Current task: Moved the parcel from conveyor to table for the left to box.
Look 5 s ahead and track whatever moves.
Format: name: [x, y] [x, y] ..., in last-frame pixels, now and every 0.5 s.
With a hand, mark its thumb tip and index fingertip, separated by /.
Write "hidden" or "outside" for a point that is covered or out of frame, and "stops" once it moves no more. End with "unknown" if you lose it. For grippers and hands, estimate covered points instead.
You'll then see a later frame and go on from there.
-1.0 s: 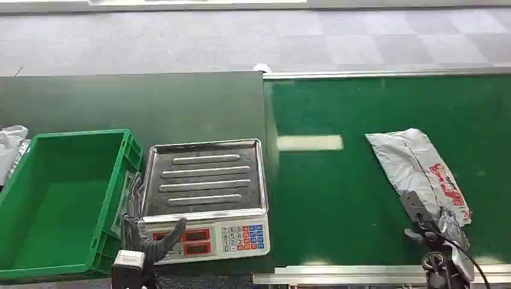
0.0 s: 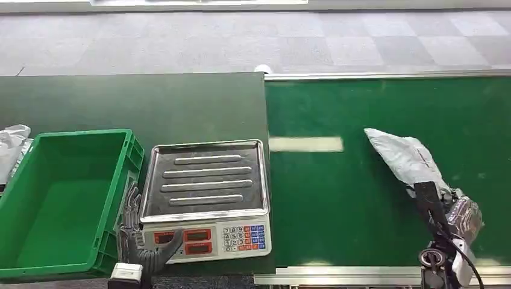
white plastic parcel with red print: [420, 171] [392, 157] [279, 161] [236, 171] [220, 179] [218, 193] [219, 195] [219, 195] [217, 192] [216, 188] [214, 183]
left robot hand: [180, 230]/[134, 184] [184, 227]/[137, 179] [192, 217]/[148, 170] [191, 212]/[148, 166] [191, 213]/[149, 167] [192, 214]/[149, 167] [193, 212]/[151, 164] [229, 190]/[197, 135] [237, 182]/[217, 140] [240, 176]/[233, 150] [237, 163]/[240, 152]
right robot hand: [411, 192]/[443, 192] [412, 194]/[434, 187] [318, 195]/[324, 180] [286, 203]/[288, 183] [266, 208]/[269, 172] [267, 217]/[279, 152] [288, 211]/[294, 142] [316, 197]/[325, 120] [324, 192]/[336, 113] [328, 188]/[344, 108] [334, 185]/[353, 106]

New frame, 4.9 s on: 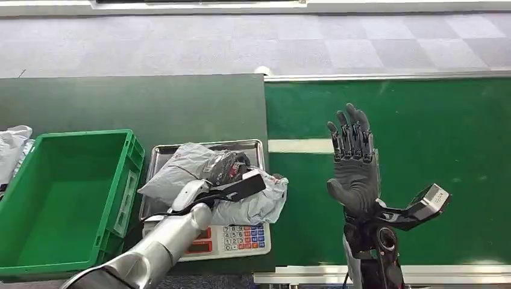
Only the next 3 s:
white plastic parcel with red print: [215, 186] [210, 176] [176, 167] [95, 168] [57, 180] [56, 198] [56, 198]
left robot hand: [242, 171]/[245, 158] [223, 142]/[227, 134] [176, 124]/[179, 117] [90, 129]/[90, 121] [34, 150]/[30, 142] [54, 144]/[1, 171] [109, 170]/[6, 133]
right robot hand: [331, 184]/[350, 105] [341, 188]/[363, 112] [351, 193]/[376, 120] [357, 201]/[385, 131] [351, 203]/[382, 137] [349, 204]/[379, 137] [327, 196]/[360, 141]

